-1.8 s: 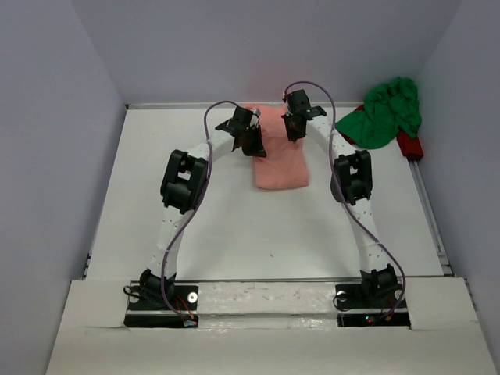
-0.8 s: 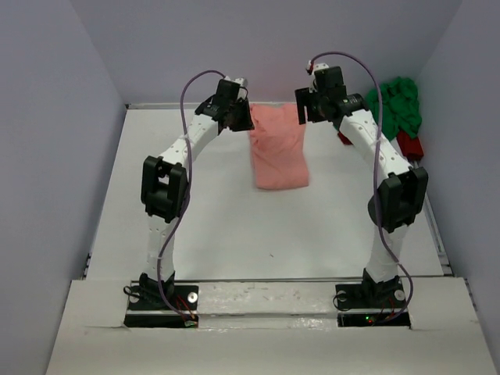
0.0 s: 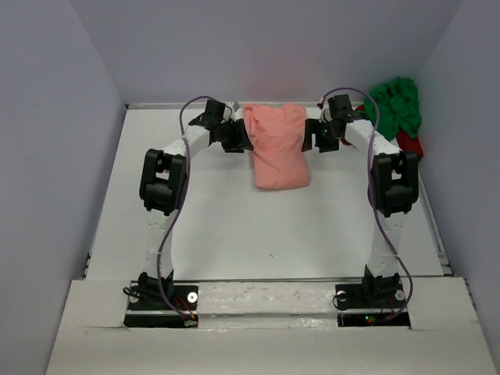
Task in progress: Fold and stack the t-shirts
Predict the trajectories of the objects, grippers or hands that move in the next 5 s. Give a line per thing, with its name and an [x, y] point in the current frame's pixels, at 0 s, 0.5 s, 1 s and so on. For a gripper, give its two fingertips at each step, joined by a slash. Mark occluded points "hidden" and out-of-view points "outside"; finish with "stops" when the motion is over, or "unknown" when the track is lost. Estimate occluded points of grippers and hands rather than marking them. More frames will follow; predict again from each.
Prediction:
pink t-shirt: [278, 146] [278, 146] [278, 146] [277, 150] [277, 163] [279, 181] [281, 198] [281, 205] stops
robot's left gripper: [245, 151]/[253, 148] [249, 151]/[257, 149] [252, 153]/[260, 150] [254, 157]/[258, 156] [254, 172]/[254, 172] [253, 191]/[253, 191] [255, 208]/[255, 208] [256, 211]/[257, 211] [243, 210]/[257, 208] [244, 241]/[258, 239] [248, 250]/[262, 249]
robot's right gripper: [301, 150]/[317, 151] [296, 150]/[310, 151] [291, 155]/[304, 155] [291, 164]/[296, 164] [294, 176]/[294, 176] [298, 198]/[298, 198] [298, 221]/[298, 221] [302, 220]/[307, 220] [302, 215]/[316, 215] [304, 245]/[318, 246] [300, 261]/[316, 263]

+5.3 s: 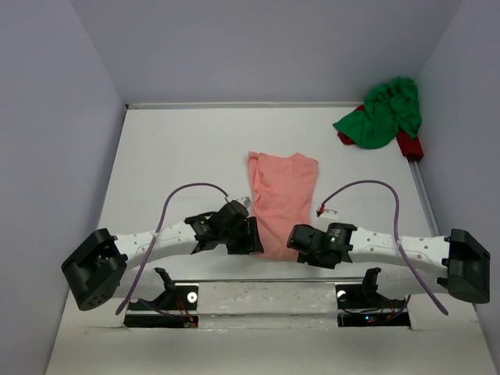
pink t-shirt: [281, 205] [281, 205] [281, 205] [281, 206] [282, 206] [282, 207] [282, 207] [282, 209] [283, 209] [285, 197] [286, 184]
robot's left gripper: [250, 251]/[263, 250] [251, 252]/[263, 251] [254, 252]/[262, 251] [257, 252]/[260, 252] [258, 253]/[258, 253] [257, 252]/[257, 252] [255, 253]/[255, 253] [256, 254]/[256, 254] [255, 255]/[255, 255] [263, 229]/[263, 229] [265, 176]/[265, 176]
robot's right gripper: [303, 258]/[319, 261] [303, 250]/[318, 253] [306, 251]/[315, 253] [305, 252]/[312, 254] [302, 259]/[303, 259] [307, 258]/[307, 258] [312, 254]/[312, 254] [318, 255]/[318, 255] [319, 256]/[319, 256] [314, 230]/[314, 230] [323, 176]/[323, 176]

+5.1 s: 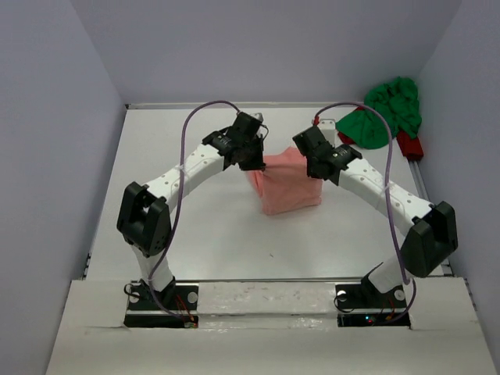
pink t-shirt: [287, 181] [280, 166] [270, 146] [267, 142] [268, 157] [267, 188] [267, 205] [269, 206] [271, 201] [273, 193] [275, 185]
robot's left gripper: [263, 168]/[263, 168] [256, 152]/[256, 152] [244, 123]/[244, 123] [241, 148]/[241, 148] [247, 170]/[247, 170] [247, 228]/[247, 228] [256, 271]/[256, 271] [248, 223]/[248, 223] [246, 185]/[246, 185] [244, 170]/[244, 170] [246, 165]/[246, 165]
robot's right gripper: [321, 168]/[321, 168] [308, 143]/[308, 143] [299, 116]/[299, 116] [299, 134]/[299, 134] [301, 170]/[301, 170] [305, 210]/[305, 210] [295, 270]/[295, 270] [294, 223]/[294, 223] [294, 185]/[294, 185] [296, 178]/[296, 178] [303, 162]/[303, 162]

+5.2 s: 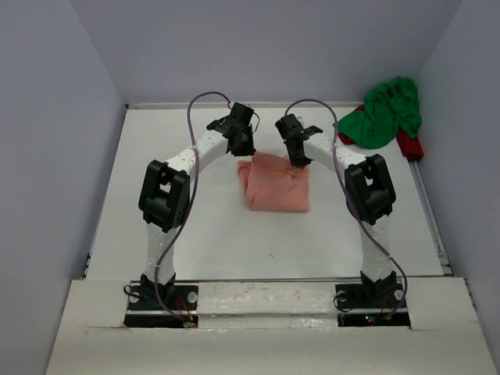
pink t-shirt: [276, 182] [277, 181] [277, 180] [277, 180] [277, 180] [277, 180] [277, 181] [274, 181] [269, 181] [266, 181] [264, 182]
robot's left gripper: [246, 154]/[252, 153] [234, 158]/[246, 156] [245, 155]/[245, 155] [256, 147]/[258, 147] [253, 149]/[254, 149] [252, 149]/[257, 148] [254, 155]/[257, 155] [247, 160]/[247, 160] [241, 153]/[241, 153] [233, 161]/[233, 161] [228, 165]/[228, 165]
robot's right gripper: [305, 164]/[305, 164] [301, 148]/[315, 144] [292, 143]/[306, 138] [296, 157]/[307, 154] [310, 170]/[311, 170] [308, 172]/[311, 172] [308, 172]/[312, 171] [309, 177]/[312, 176] [305, 181]/[308, 180] [297, 192]/[297, 192] [295, 195]/[295, 195]

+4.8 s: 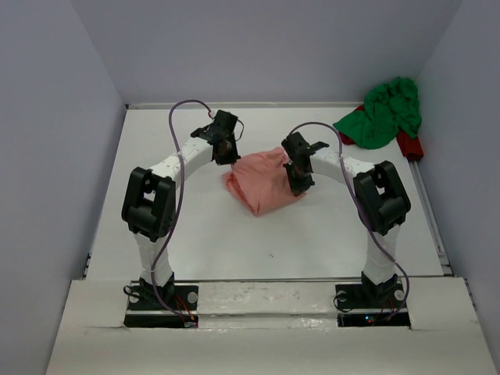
robot's left gripper: [233, 162]/[233, 162] [220, 176]/[220, 176] [219, 173]/[224, 172] [229, 148]/[235, 146] [262, 182]/[262, 182] [264, 199]/[264, 199] [268, 229]/[268, 229] [289, 205]/[289, 205] [265, 182]/[265, 182] [269, 193]/[269, 193] [263, 192]/[263, 192]
robot's right gripper: [296, 194]/[296, 194] [294, 195]/[294, 195] [294, 194]/[294, 194] [294, 194]/[294, 194] [294, 194]/[294, 194] [294, 194]/[294, 194] [295, 194]/[295, 194] [301, 184]/[301, 184] [285, 156]/[285, 156] [277, 152]/[277, 152] [271, 154]/[271, 154]

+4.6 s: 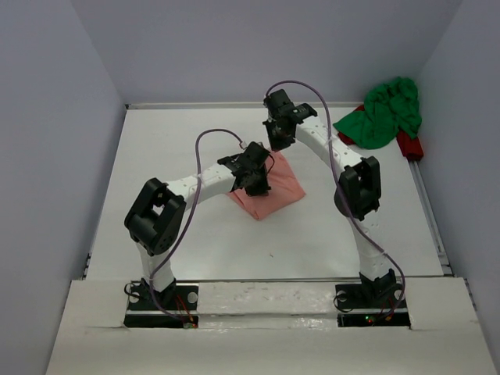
robot's left gripper: [267, 193]/[267, 193] [263, 192]/[263, 192] [261, 202]/[261, 202] [255, 210]/[255, 210] [247, 221]/[247, 221] [248, 194]/[248, 194] [232, 177]/[232, 177] [248, 172]/[248, 172] [255, 169]/[255, 169] [261, 163]/[261, 163] [253, 167]/[253, 167]
robot's right gripper: [275, 150]/[275, 150] [271, 156]/[271, 156] [272, 164]/[272, 164] [274, 163]/[274, 163] [279, 161]/[279, 161] [287, 153]/[287, 153] [301, 154]/[301, 154] [301, 170]/[301, 170] [298, 186]/[298, 186] [288, 196]/[288, 196] [287, 194]/[287, 194]

